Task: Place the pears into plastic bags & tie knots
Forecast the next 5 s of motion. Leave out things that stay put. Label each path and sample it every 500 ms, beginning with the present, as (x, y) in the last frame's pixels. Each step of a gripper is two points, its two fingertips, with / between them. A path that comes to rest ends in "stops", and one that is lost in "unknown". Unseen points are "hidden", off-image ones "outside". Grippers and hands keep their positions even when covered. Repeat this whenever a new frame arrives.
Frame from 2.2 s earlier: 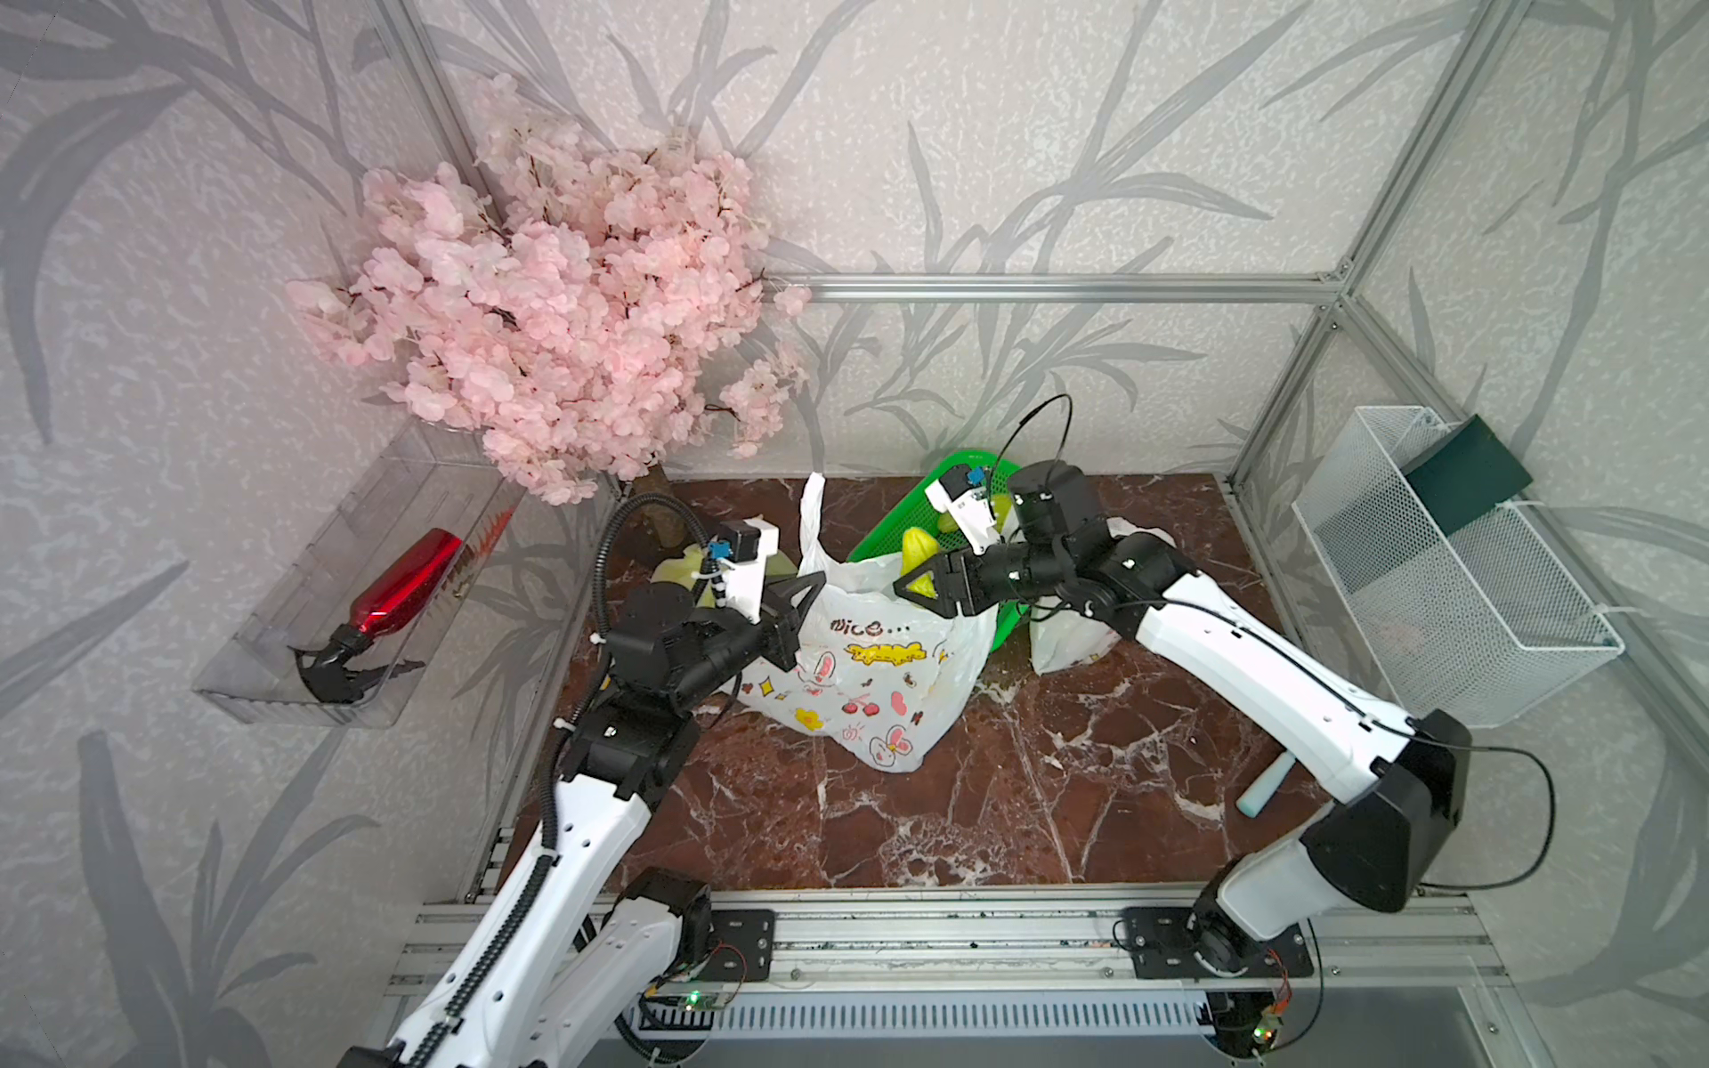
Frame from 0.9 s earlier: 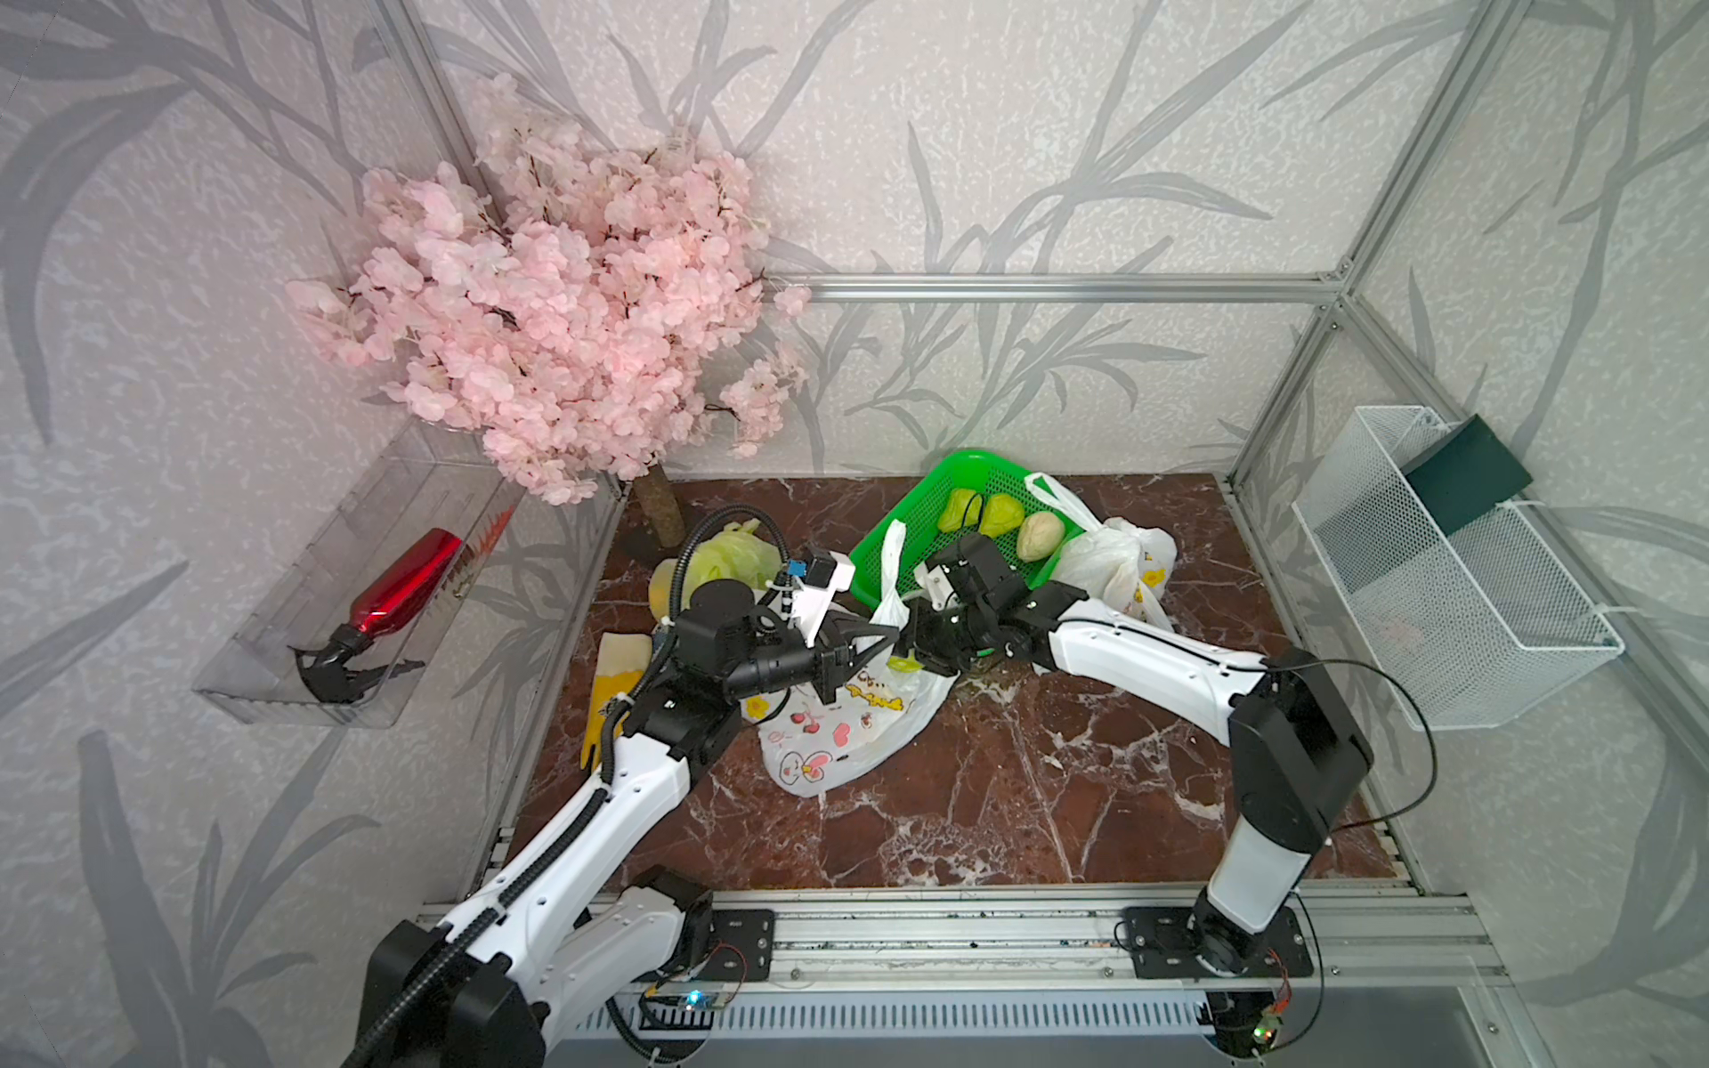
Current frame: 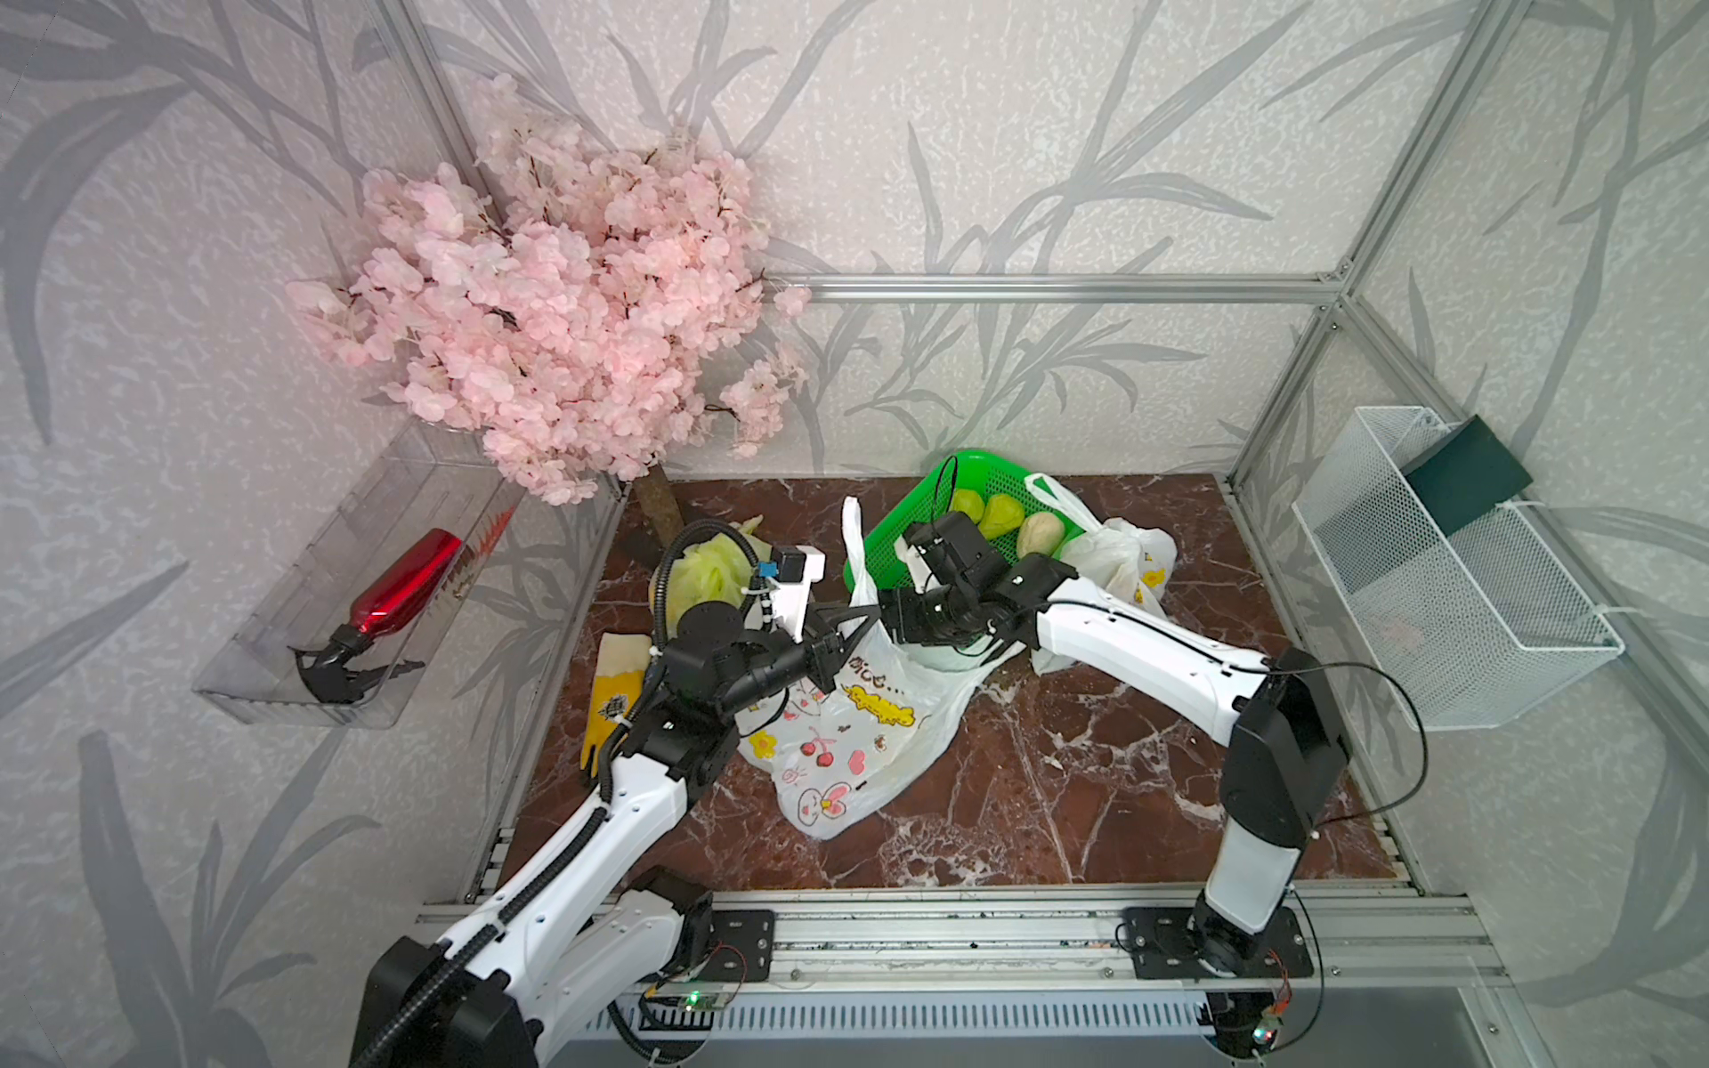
green plastic basket: (956, 545) (954, 550) (951, 554) (952, 552) (952, 549) (954, 549) (979, 561) (993, 569) stops
yellow pear: (961, 507) hidden hidden hidden (949, 519) (956, 526) (970, 539) (974, 545) (969, 542) hidden (929, 573)
robot's left gripper: (875, 608)/(876, 609) (817, 605)/(818, 605) (828, 612)/(830, 612) (845, 622)/(846, 622) (848, 624)/(849, 625) (833, 614)/(834, 615) (825, 610)/(827, 610) (831, 611)/(833, 612) (836, 608)/(837, 608) (837, 608)/(838, 608) (852, 605)/(853, 605)
robot's right gripper: (862, 628)/(912, 628) (937, 517)/(987, 514) (933, 517)/(977, 511) (945, 501)/(985, 496) (946, 540)/(972, 537) (964, 580)/(996, 576) (1002, 600)/(1043, 595) (978, 518)/(1021, 523) (957, 524)/(1000, 540) (972, 545)/(990, 550) (935, 581)/(948, 574)

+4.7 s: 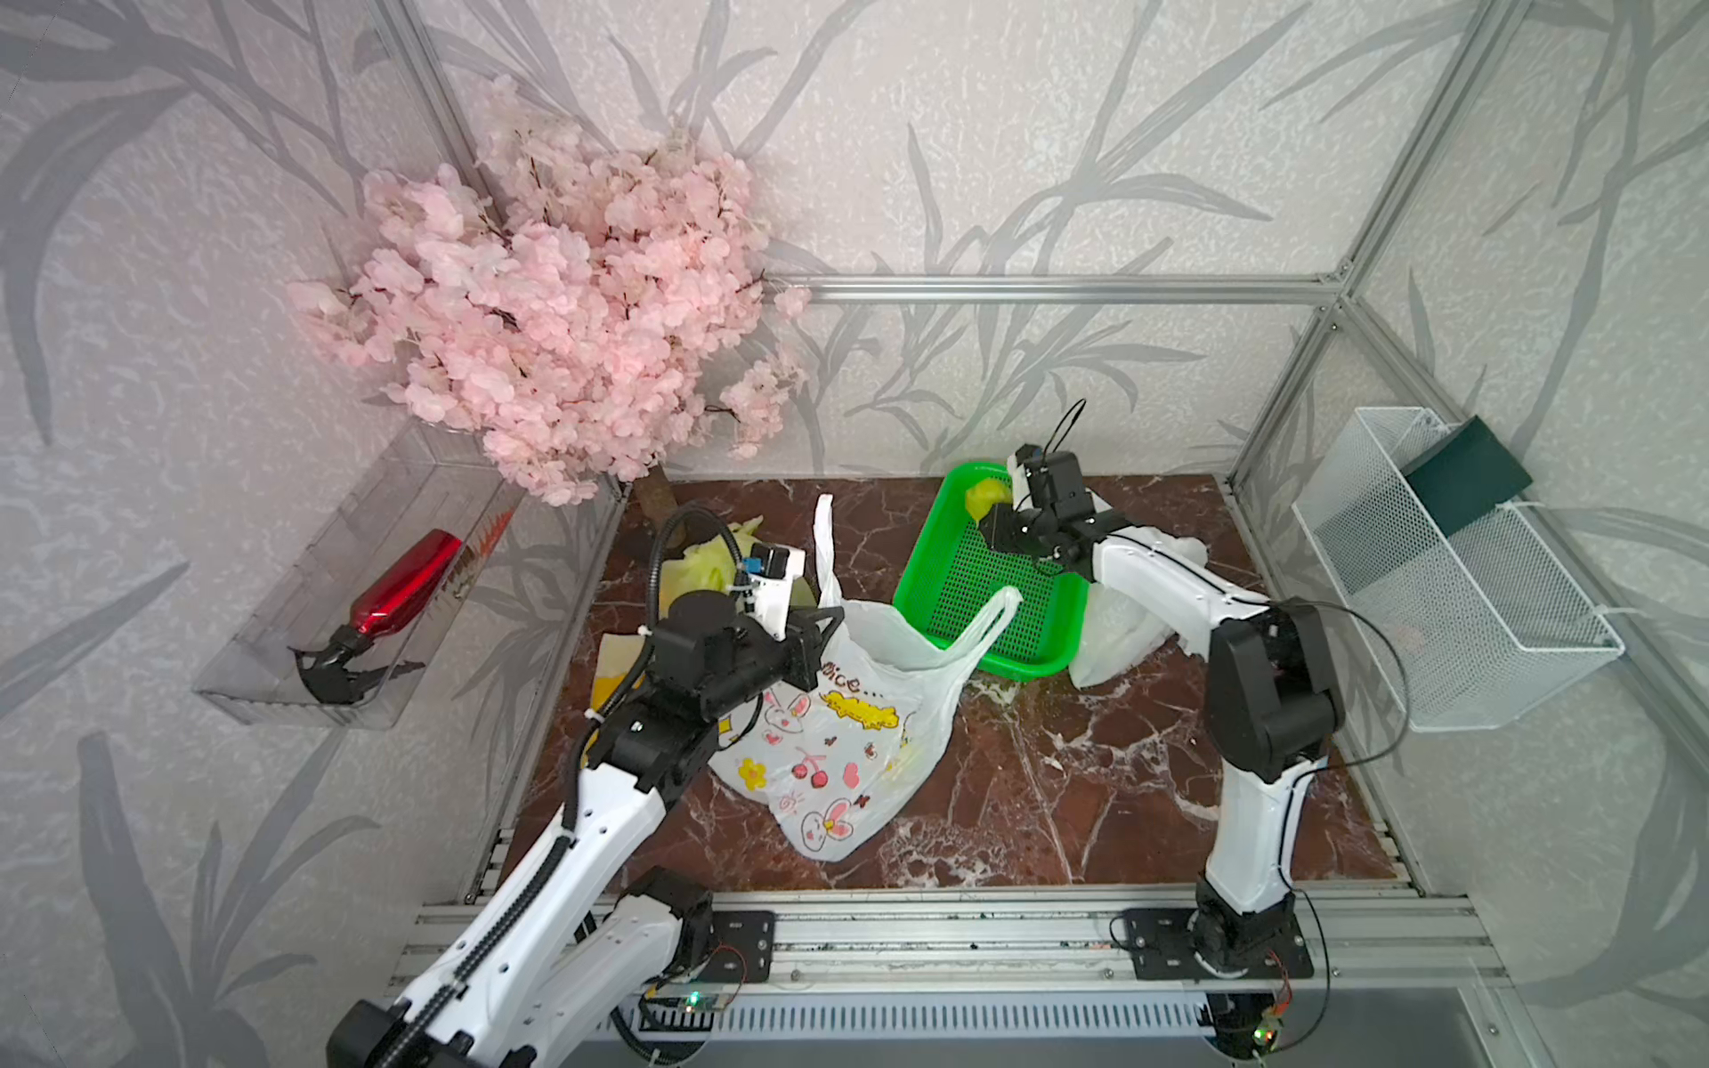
yellow pear: (988, 499) (889, 622) (894, 635) hidden hidden hidden hidden hidden hidden hidden hidden
yellow pear: hidden (1015, 518) (1015, 518) hidden hidden hidden (956, 523) (888, 624) hidden hidden hidden
robot's right gripper: (978, 525)/(995, 527) (906, 651)/(915, 639) (875, 657)/(888, 645) (919, 585)/(951, 578) (977, 523)/(1024, 517) (998, 526)/(1029, 518) (964, 528)/(999, 518) (857, 653)/(879, 640) (819, 639)/(853, 628) (939, 551)/(985, 545) (1017, 533)/(1065, 525)

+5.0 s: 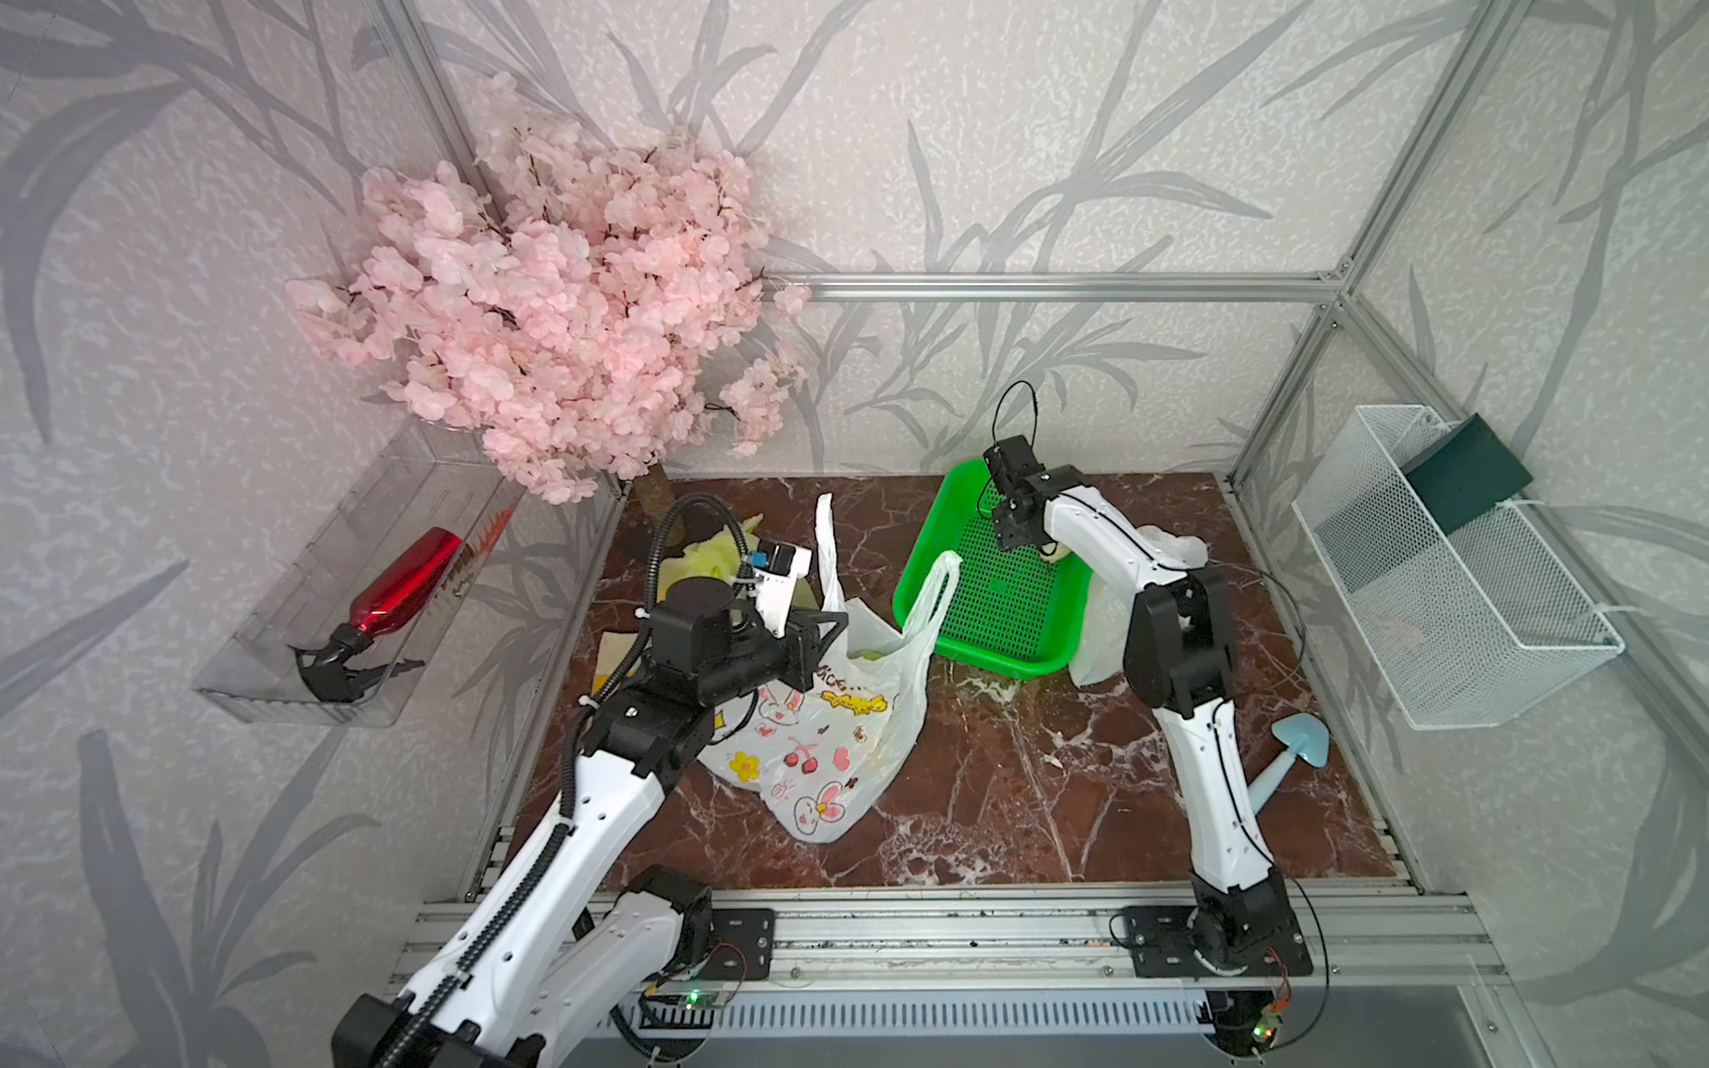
white printed plastic bag: (823, 713) (823, 713) (823, 713) (823, 716) (809, 724) (806, 726) (806, 726) (809, 718) (863, 704) (931, 689) (962, 684)
pale beige pear: (1055, 545) (1049, 547) (1012, 561) (921, 627) hidden hidden hidden hidden hidden hidden hidden
robot's left gripper: (845, 619)/(846, 620) (845, 621)/(846, 622) (844, 621)/(846, 622) (842, 621)/(843, 622) (843, 626)/(845, 627) (840, 628)/(842, 629) (840, 628)/(842, 628) (834, 631)/(836, 632) (799, 626)/(800, 626) (869, 627)/(869, 628) (866, 637)/(867, 638)
robot's right gripper: (1016, 533)/(1065, 525) (1037, 530)/(1075, 523) (990, 545)/(1029, 535) (897, 613)/(926, 601) (799, 630)/(828, 631) (842, 621)/(886, 614) (871, 579)/(918, 571) (860, 554)/(862, 553) (892, 503)/(894, 502) (978, 505)/(984, 504) (930, 497)/(981, 464)

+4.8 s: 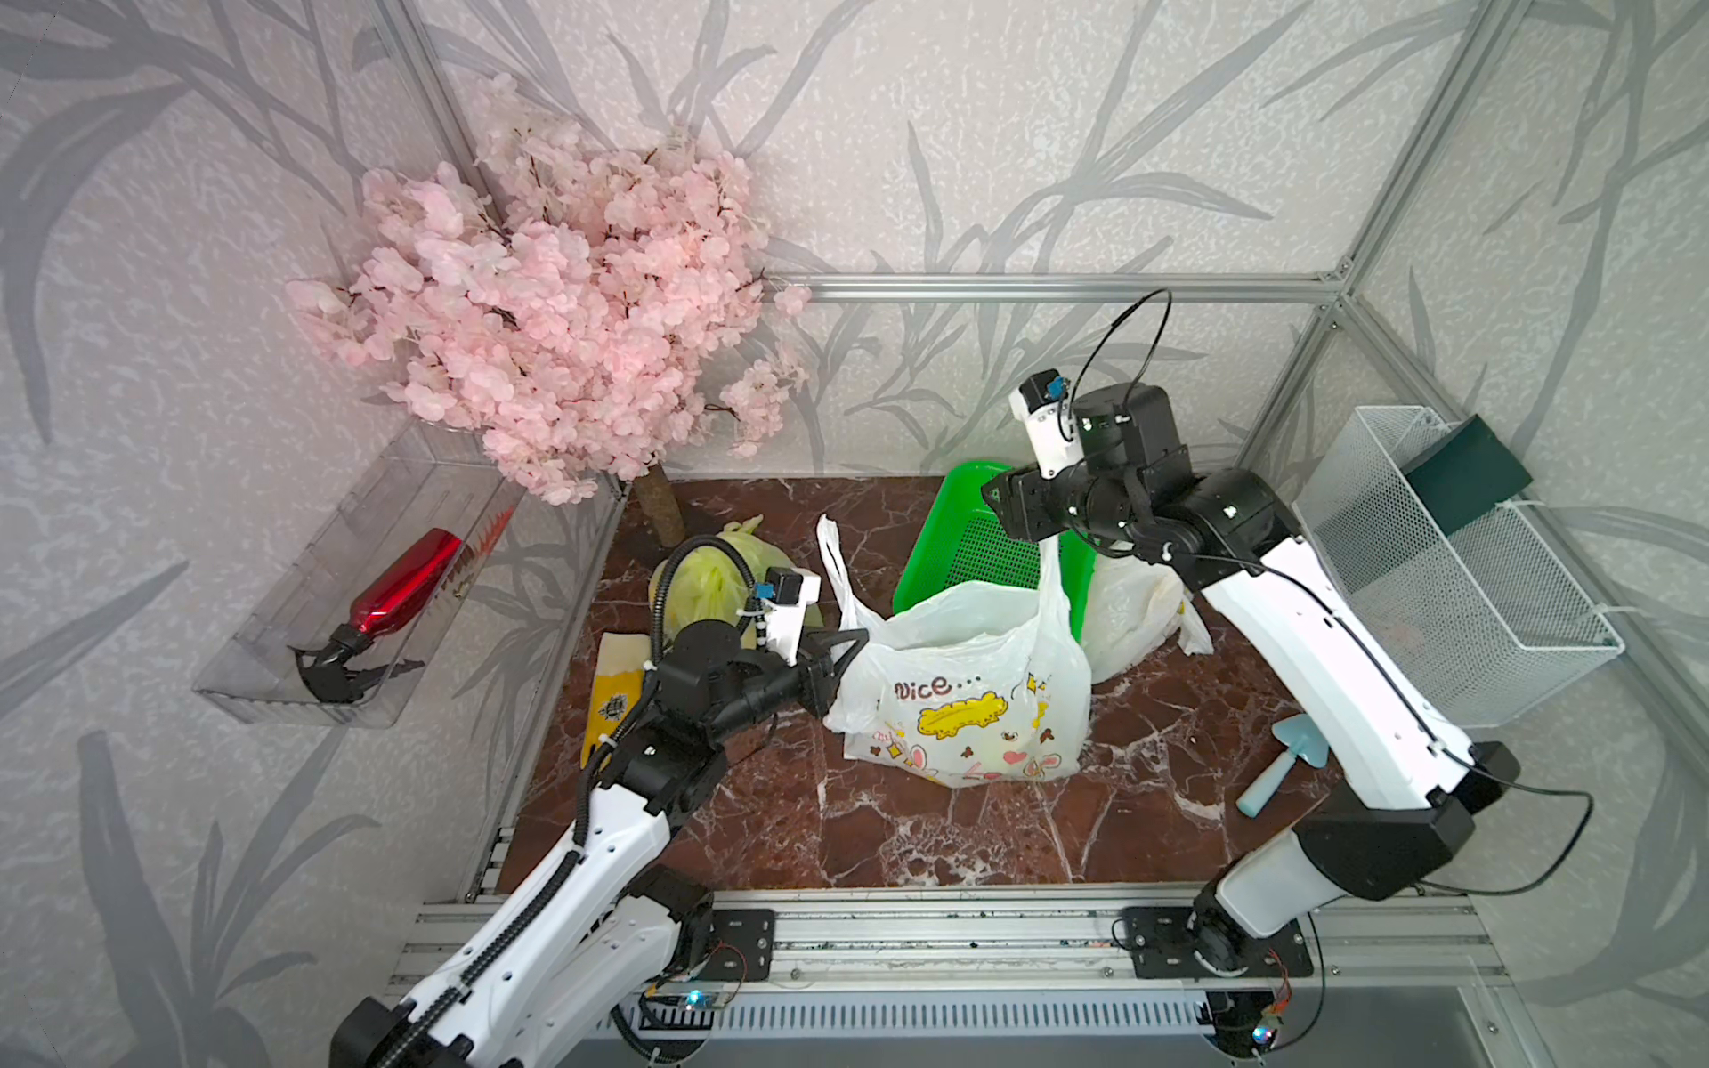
white printed plastic bag: (961, 684) (963, 685) (964, 687) (964, 690) (962, 692) (950, 686) (937, 680) (937, 685) (931, 686) (934, 701) (936, 709)
robot's left gripper: (866, 635)/(867, 635) (869, 634)/(870, 635) (866, 635)/(869, 636) (848, 591)/(881, 614) (868, 581)/(869, 582) (838, 563)/(839, 563) (827, 566)/(829, 566) (830, 571)/(831, 571) (852, 573)/(853, 574) (913, 628)/(916, 631) (911, 621)/(921, 638)
robot's right gripper: (982, 494)/(1025, 478) (844, 560)/(884, 528) (814, 543)/(823, 539) (808, 552)/(810, 551) (819, 539)/(839, 530) (1032, 518)/(1046, 508) (1044, 622)/(1067, 596) (1006, 636)/(1031, 600) (985, 616)/(986, 613) (943, 622)/(944, 620) (923, 647)/(923, 645)

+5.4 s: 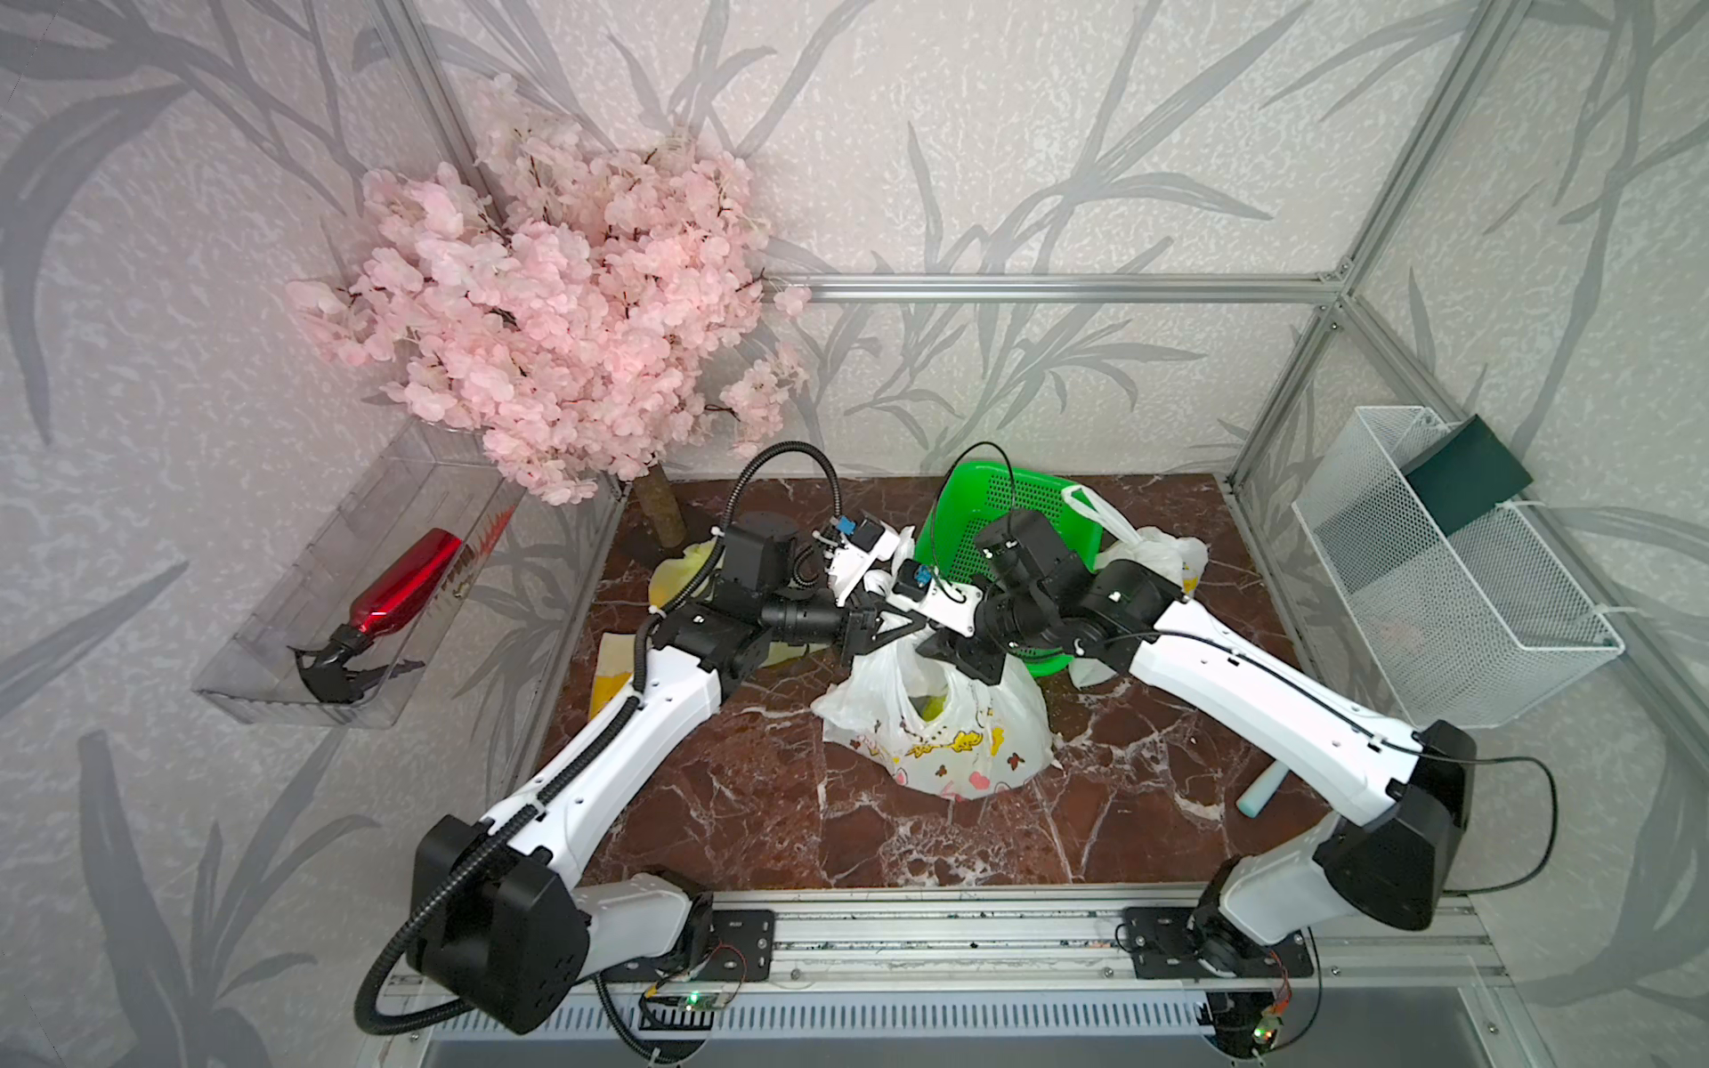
robot's left gripper: (923, 619)/(923, 620) (919, 614)/(919, 615) (920, 615)/(921, 616) (916, 622)/(917, 623) (917, 624)/(918, 625) (910, 642)/(913, 645) stops
robot's right gripper: (921, 652)/(926, 633) (913, 566)/(932, 556) (884, 549)/(894, 547) (915, 547)/(916, 547) (916, 660)/(917, 658) (904, 680)/(905, 678) (906, 688)/(907, 685) (904, 695)/(905, 692) (932, 689)/(941, 655) (911, 682)/(933, 636) (917, 650)/(919, 645)

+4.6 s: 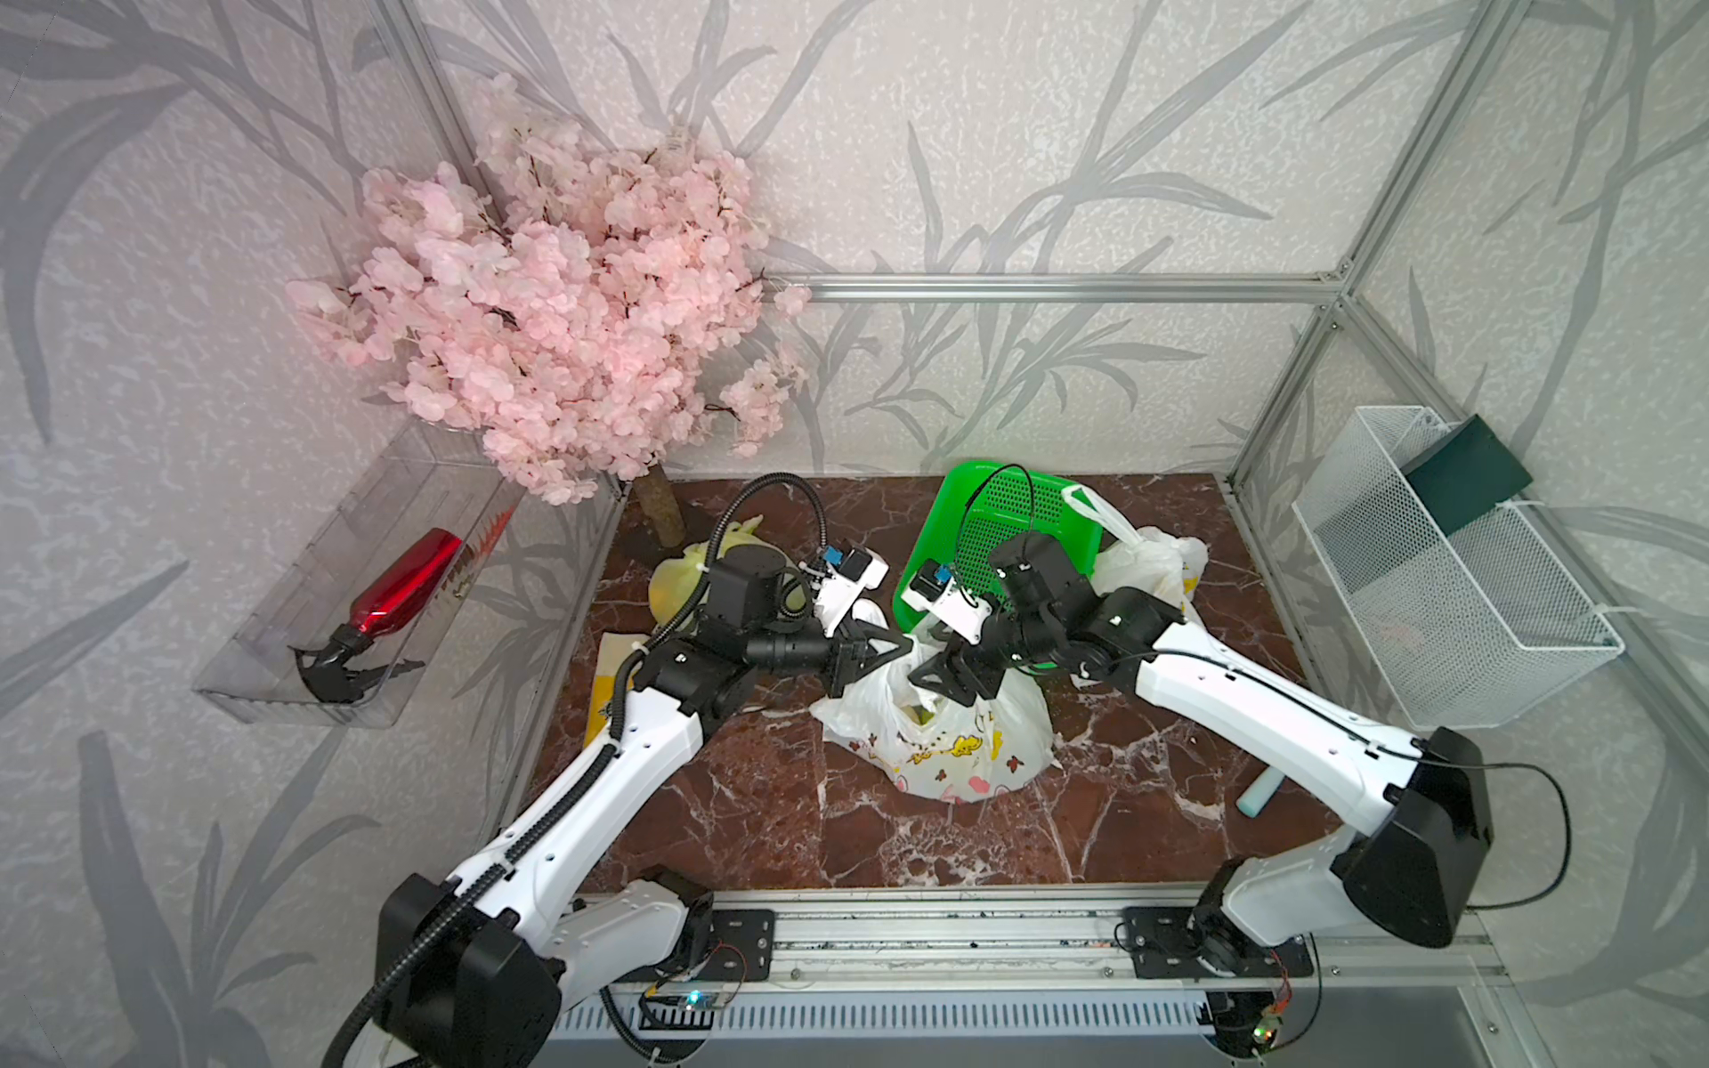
white printed plastic bag: (935, 716) (936, 717) (923, 734) (902, 734) (893, 724) (890, 721) (886, 721) stops
robot's left gripper: (911, 645)/(911, 646) (900, 648)/(911, 663) (957, 713)/(963, 733) (854, 641)/(862, 652) (883, 631)/(897, 641) (884, 623)/(888, 626) (864, 626)/(865, 627) (855, 615)/(856, 615) (855, 615)/(857, 616) (854, 617)/(855, 617) (810, 637)/(811, 637)
robot's right gripper: (911, 681)/(931, 638) (920, 646)/(921, 643) (894, 606)/(896, 604) (883, 598)/(884, 596) (878, 597)/(878, 596) (873, 599)/(873, 598) (884, 601)/(887, 593) (923, 610)/(941, 596) (880, 659)/(904, 634) (894, 649)/(896, 647) (966, 638)/(968, 637)

